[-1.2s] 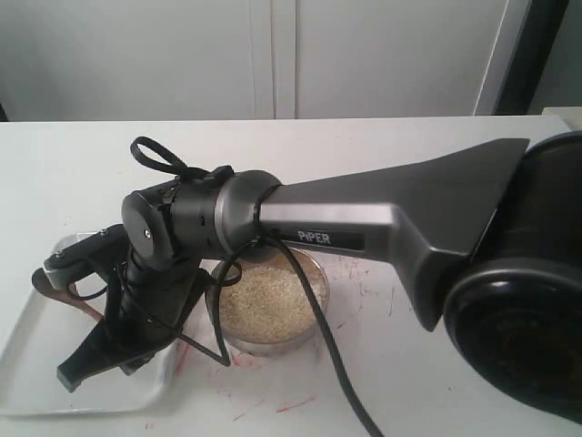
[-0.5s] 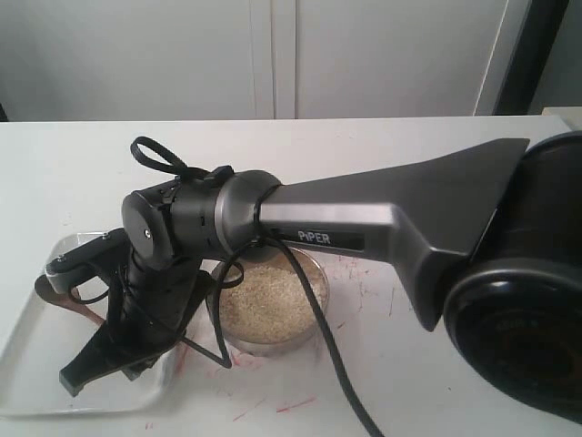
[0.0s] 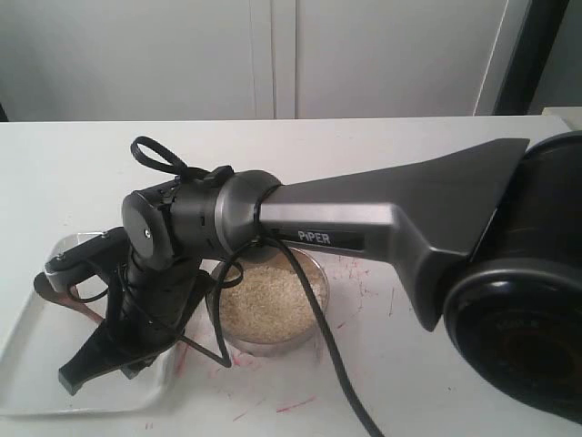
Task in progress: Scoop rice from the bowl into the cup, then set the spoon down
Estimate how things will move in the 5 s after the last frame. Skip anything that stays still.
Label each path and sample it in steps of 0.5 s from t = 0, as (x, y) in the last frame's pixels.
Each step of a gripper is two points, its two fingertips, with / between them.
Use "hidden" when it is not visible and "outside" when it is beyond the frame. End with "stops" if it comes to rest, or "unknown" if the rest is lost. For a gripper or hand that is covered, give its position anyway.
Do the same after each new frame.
brown wooden spoon: (94, 317) (94, 334) (94, 341) stops
robot's right gripper: (125, 375)/(140, 364) (122, 377)/(142, 362) (117, 369)/(137, 353) (71, 252)/(77, 249) (73, 87)/(73, 87) (147, 23)/(147, 23) (334, 111)/(334, 111) (455, 290)/(455, 290) (450, 356)/(450, 355) (448, 379)/(448, 379) (443, 411)/(443, 411)

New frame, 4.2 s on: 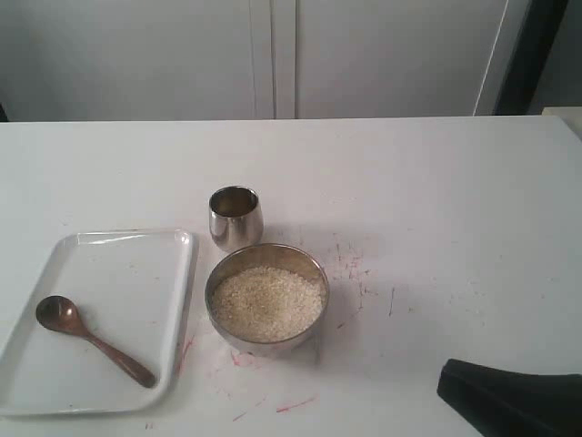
robot's right gripper: (444, 385)/(445, 385) (446, 387)/(446, 387) (462, 397)/(462, 397) (563, 308)/(563, 308) outside outside outside stops

